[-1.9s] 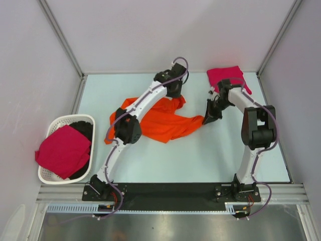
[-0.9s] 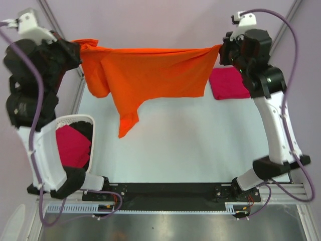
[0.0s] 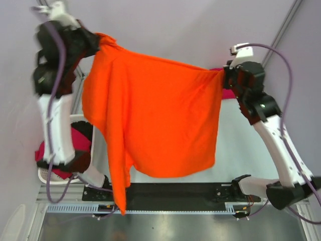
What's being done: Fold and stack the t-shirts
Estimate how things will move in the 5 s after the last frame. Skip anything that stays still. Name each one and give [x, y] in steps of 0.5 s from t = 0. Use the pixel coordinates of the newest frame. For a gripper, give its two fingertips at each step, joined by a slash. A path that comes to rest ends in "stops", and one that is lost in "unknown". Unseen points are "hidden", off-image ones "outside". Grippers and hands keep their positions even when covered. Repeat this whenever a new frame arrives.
orange t-shirt: [153, 114] [154, 128] stops
robot's left gripper: [99, 37]/[99, 37] [127, 95]/[140, 90] [125, 76]/[126, 76] [121, 144]/[121, 144] [122, 152]/[122, 152] [123, 155]/[123, 155] [127, 99]/[140, 95] [145, 94]/[145, 94] [137, 92]/[137, 92] [132, 98]/[132, 98] [112, 97]/[112, 97]
robot's right gripper: [226, 72]/[226, 72] [207, 94]/[222, 94] [210, 82]/[215, 82] [204, 134]/[204, 134] [198, 151]/[198, 151] [198, 152]/[198, 152] [189, 99]/[190, 99] [190, 102]/[190, 102] [205, 103]/[205, 103] [203, 101]/[203, 101] [198, 95]/[198, 95]

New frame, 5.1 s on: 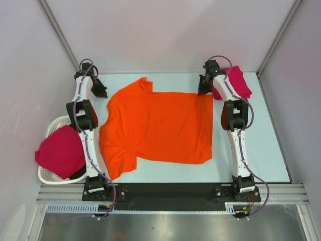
robot's left gripper: [108, 97]/[108, 97] [115, 90]/[115, 90] [142, 93]/[142, 93] [136, 95]/[136, 95] [128, 91]/[128, 91] [130, 75]/[137, 69] [124, 90]/[124, 90] [117, 111]/[117, 111] [115, 145]/[120, 144] [116, 166]/[129, 164] [114, 169]/[129, 171]
robot's right gripper: [199, 95]/[199, 95] [201, 93]/[201, 93] [200, 89]/[200, 89] [200, 85]/[201, 86] [198, 86]/[199, 87] [201, 100]/[203, 101] [208, 106]/[208, 106] [212, 119]/[212, 119] [212, 148]/[213, 148] [209, 170]/[212, 172] [207, 168]/[209, 169]

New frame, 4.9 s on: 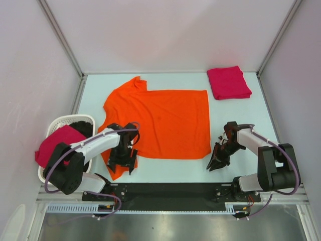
orange t-shirt: [150, 125] [150, 125] [150, 125] [150, 125] [150, 125] [150, 125] [150, 124] [150, 123] [150, 121] [150, 119] [150, 115]
robot's left gripper: [115, 172]/[130, 173] [116, 167]/[129, 171] [124, 164]/[136, 170] [127, 165]/[136, 170] [131, 166]/[131, 166] [130, 165]/[130, 165] [130, 164]/[130, 164] [126, 155]/[126, 155] [117, 157]/[117, 157] [111, 150]/[111, 150] [113, 127]/[113, 127]
robot's right gripper: [207, 168]/[209, 170] [207, 164]/[209, 166] [207, 163]/[209, 164] [207, 161]/[209, 163] [208, 155]/[212, 158] [207, 151]/[211, 155] [203, 151]/[203, 151] [205, 144]/[205, 144] [207, 145]/[207, 145] [208, 144]/[208, 144] [207, 131]/[207, 131]

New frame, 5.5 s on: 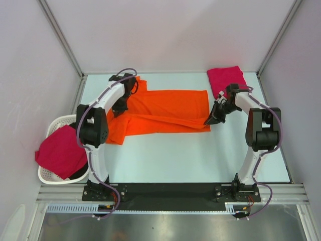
robot's left gripper: [114, 116]/[114, 116] [112, 113]/[118, 114] [106, 111]/[121, 112] [103, 105]/[119, 105] [101, 109]/[118, 109] [101, 109]/[118, 110] [102, 110]/[119, 111] [102, 110]/[119, 111] [108, 111]/[125, 113] [113, 120]/[130, 124] [106, 122]/[124, 124]
robot's right gripper: [205, 125]/[205, 125] [202, 125]/[202, 125] [201, 116]/[203, 117] [200, 120]/[204, 122] [205, 120]/[209, 123] [203, 127]/[208, 130] [199, 126]/[201, 127] [197, 120]/[197, 120] [195, 111]/[197, 112] [193, 108]/[199, 113] [195, 109]/[202, 114]

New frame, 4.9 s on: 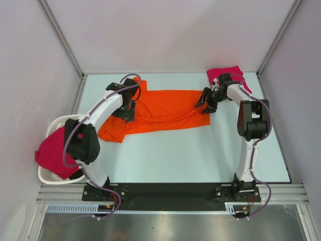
robot's left gripper: [108, 120]/[125, 122] [106, 140]/[123, 142] [100, 134]/[114, 126] [104, 130]/[113, 119] [104, 129]/[116, 121] [112, 132]/[113, 132] [112, 124]/[112, 124] [107, 107]/[107, 107] [109, 106]/[109, 106] [108, 102]/[115, 99] [105, 99]/[119, 94]
robot's right gripper: [195, 108]/[201, 113] [198, 113]/[204, 117] [198, 113]/[205, 117] [199, 113]/[206, 117] [200, 113]/[207, 117] [201, 112]/[208, 116] [202, 112]/[208, 116] [201, 112]/[208, 116] [201, 112]/[207, 116] [201, 112]/[207, 116] [197, 110]/[203, 114]

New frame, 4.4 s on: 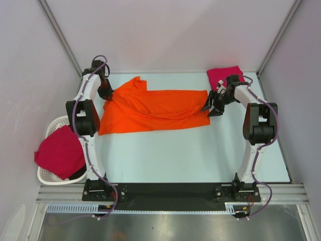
robot's left gripper: [110, 100]/[111, 100] [105, 102]/[119, 96] [114, 104]/[130, 99] [115, 107]/[130, 103] [117, 110]/[132, 107] [117, 112]/[132, 109] [111, 116]/[127, 113] [100, 122]/[116, 118] [107, 119]/[114, 118] [111, 120]/[111, 120] [111, 121]/[111, 121]
robot's right gripper: [201, 112]/[207, 116] [199, 110]/[205, 114] [191, 118]/[196, 120] [190, 110]/[193, 112] [194, 110]/[194, 110] [197, 102]/[200, 103] [206, 103]/[212, 105] [204, 104]/[210, 106] [198, 110]/[205, 111] [200, 112]/[207, 113] [197, 112]/[198, 112]

